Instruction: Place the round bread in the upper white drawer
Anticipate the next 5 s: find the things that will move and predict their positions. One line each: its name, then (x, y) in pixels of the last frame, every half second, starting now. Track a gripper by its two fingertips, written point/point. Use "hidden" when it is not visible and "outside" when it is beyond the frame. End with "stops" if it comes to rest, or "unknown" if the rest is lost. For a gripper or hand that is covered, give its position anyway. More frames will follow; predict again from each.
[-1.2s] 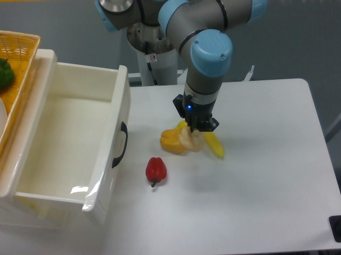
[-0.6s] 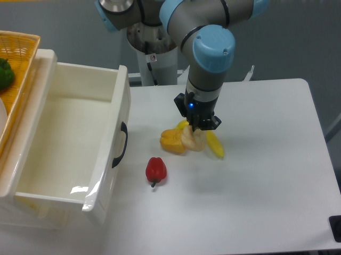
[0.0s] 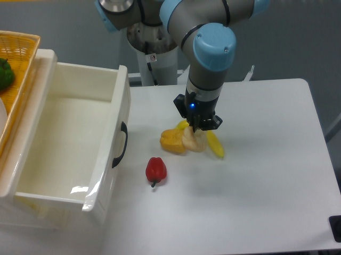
round bread: (194, 139) (190, 141) (181, 132) (155, 114) (117, 110) (95, 106) (74, 101) (69, 101) (73, 104) (89, 109) (104, 115)
gripper: (192, 128)/(192, 128) (188, 130)/(188, 130) (177, 121)/(177, 121) (150, 105)/(150, 105) (113, 100)/(113, 100) (86, 99)/(86, 99) (90, 105)/(63, 89) (89, 105)/(61, 89) (90, 106)/(62, 89) stops

